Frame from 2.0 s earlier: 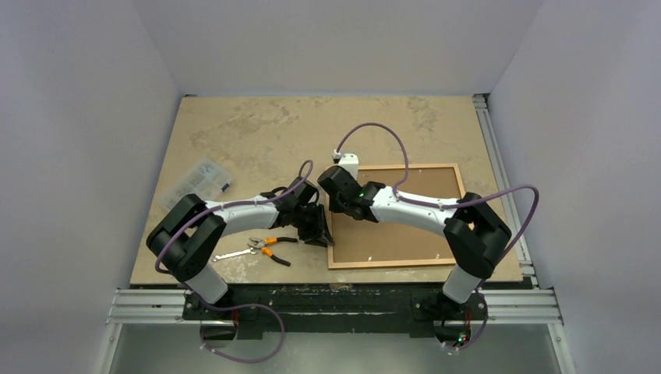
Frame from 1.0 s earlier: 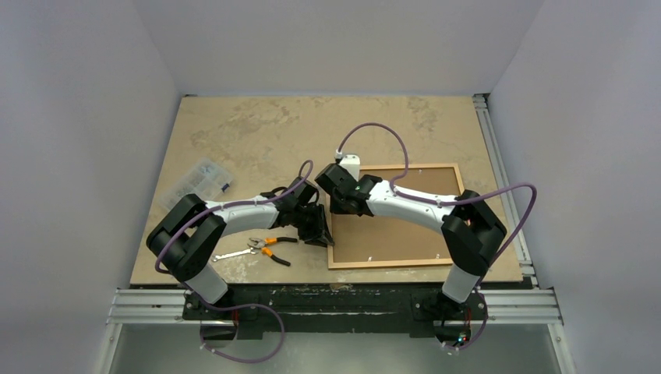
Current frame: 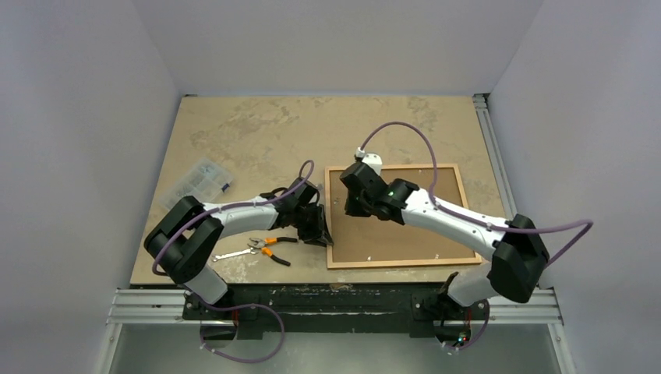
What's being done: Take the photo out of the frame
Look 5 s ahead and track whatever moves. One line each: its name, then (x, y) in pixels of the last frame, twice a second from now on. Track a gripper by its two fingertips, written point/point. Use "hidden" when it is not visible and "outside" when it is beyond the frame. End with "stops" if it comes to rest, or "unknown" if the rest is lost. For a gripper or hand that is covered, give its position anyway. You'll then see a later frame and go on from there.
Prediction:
wooden picture frame: (397, 215) (396, 215) (405, 213) (402, 206) (399, 199) (396, 193) (396, 192) (401, 186) (395, 199) (390, 217) (390, 217)
small orange and black screwdriver: hidden (373, 207) (393, 209) (398, 211) (400, 213) (401, 215) (402, 215) (403, 215) (393, 215) (378, 214) (361, 209)
robot's left gripper: (327, 244)/(330, 243) (320, 246)/(334, 246) (329, 231)/(332, 231) (306, 182)/(322, 182) (309, 215)/(326, 202) (314, 226)/(327, 211) (330, 220)/(339, 208) (335, 190)/(338, 188) (334, 175)/(337, 175) (334, 176)/(349, 175) (337, 191)/(352, 178)
robot's right gripper: (349, 207)/(351, 207) (371, 213)/(373, 213) (393, 218)/(395, 219) (402, 223)/(404, 224) (399, 223)/(401, 223) (401, 224)/(403, 224) (401, 224)/(403, 224) (402, 224)/(404, 224) (390, 225)/(392, 225) (378, 224)/(380, 224) (356, 217)/(358, 216)

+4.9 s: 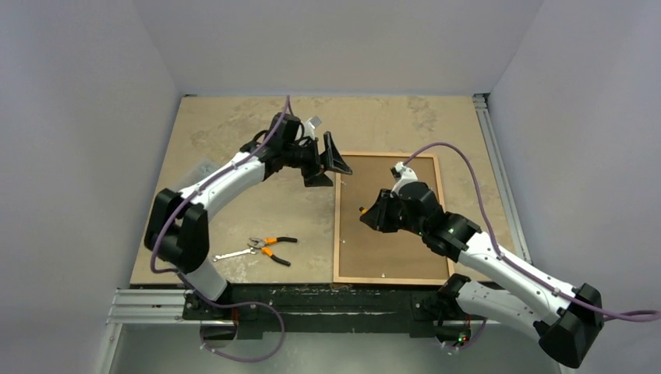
small orange and black screwdriver: (365, 212) (346, 199) (340, 205) (339, 204) (339, 203) (344, 201) (349, 199) hidden hidden hidden hidden
robot's left gripper: (334, 183)/(351, 172) (339, 206)/(348, 194) (341, 209)/(341, 208) (340, 201)/(340, 201) (340, 201)/(340, 200) (339, 203)/(339, 197) (318, 224)/(329, 213) (323, 250)/(336, 245) (330, 256)/(337, 254) stops
robot's right gripper: (362, 219)/(364, 218) (344, 206)/(345, 206) (330, 215)/(342, 214) (341, 208)/(346, 209) (341, 206)/(345, 206) (340, 204)/(342, 204) (360, 196)/(362, 197) (351, 195)/(353, 196) (346, 189)/(348, 189) stops

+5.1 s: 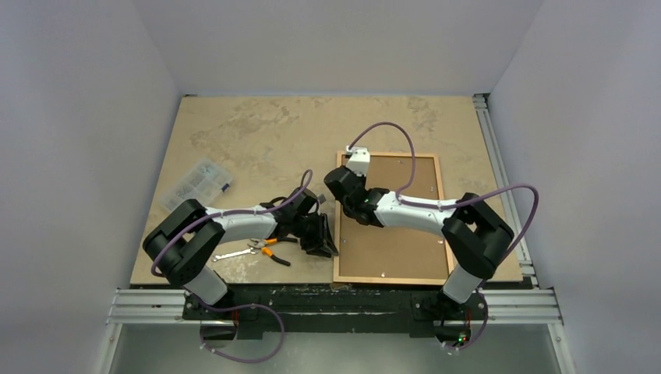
robot's right gripper: (345, 184)/(348, 184) (344, 179)/(347, 179) (344, 175)/(347, 175) (346, 173)/(348, 173) (365, 176)/(368, 177) (357, 239)/(360, 239) (348, 242)/(351, 241) (349, 240)/(352, 239) (346, 240)/(349, 239) stops

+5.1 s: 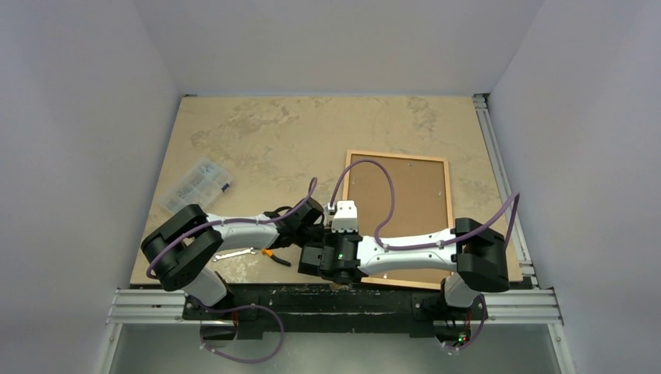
wooden picture frame: (398, 218) (398, 218) (398, 218) (398, 218) (394, 208) (390, 197) (390, 197) (390, 197) (393, 196) (397, 199) (399, 209)
robot's left gripper: (336, 267)/(338, 267) (336, 267)/(339, 266) (330, 266)/(339, 265) (336, 259)/(343, 261) (332, 238)/(335, 240) (306, 204)/(325, 206) (299, 250)/(321, 237) (328, 253)/(343, 238) (339, 241)/(344, 236) (333, 218)/(337, 216) (324, 209)/(328, 210)
robot's right gripper: (345, 236)/(348, 236) (357, 228)/(360, 228) (369, 230)/(372, 230) (382, 236)/(385, 236) (389, 238)/(391, 238) (391, 239)/(394, 239) (393, 241)/(395, 241) (392, 242)/(395, 242) (392, 242)/(395, 242) (377, 244)/(380, 244) (365, 241)/(367, 241)

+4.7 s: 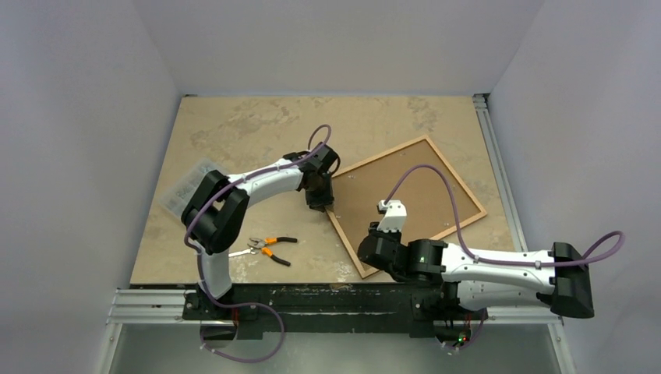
wooden picture frame: (399, 201) (399, 215) stops
small orange and black screwdriver: hidden hidden (344, 217) hidden hidden hidden hidden hidden hidden hidden (408, 218)
robot's left gripper: (326, 211)/(331, 210) (326, 207)/(330, 208) (315, 209)/(327, 208) (323, 241)/(334, 238) (328, 244)/(332, 243) (329, 245)/(332, 243) (329, 245)/(332, 244) (329, 245)/(332, 244) (330, 245)/(333, 244) (323, 252)/(337, 251) (337, 251)/(340, 251)
robot's right gripper: (368, 242)/(371, 242) (361, 239)/(364, 239) (350, 231)/(353, 231) (343, 220)/(346, 219) (339, 217)/(342, 216) (338, 214)/(340, 213) (335, 211)/(338, 210) (336, 206)/(339, 206) (342, 204)/(345, 203) (382, 200)/(385, 200) (412, 214)/(415, 214)

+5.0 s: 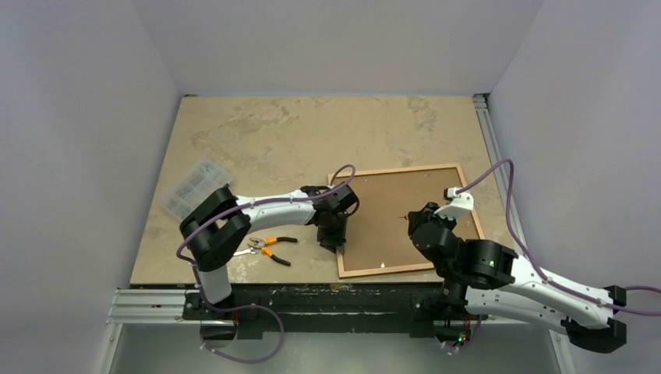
wooden picture frame: (404, 218) (398, 209) (393, 201) (393, 199) (395, 199) (397, 213) (396, 222) stops
robot's left gripper: (337, 251)/(340, 251) (316, 202)/(319, 203) (304, 199)/(321, 200) (313, 241)/(329, 226) (328, 233)/(337, 221) (330, 205)/(331, 205) (332, 199)/(333, 198) (338, 194)/(341, 192) (331, 192)/(343, 188) (333, 185)/(338, 184) (335, 185)/(337, 184)
robot's right gripper: (412, 214)/(414, 214) (409, 218)/(411, 218) (408, 218)/(411, 218) (405, 218)/(408, 219) (405, 219)/(407, 219) (395, 220)/(398, 220) (379, 223)/(382, 223) (370, 218)/(373, 218) (355, 204)/(358, 204) (347, 197)/(349, 196) (343, 191)/(346, 191)

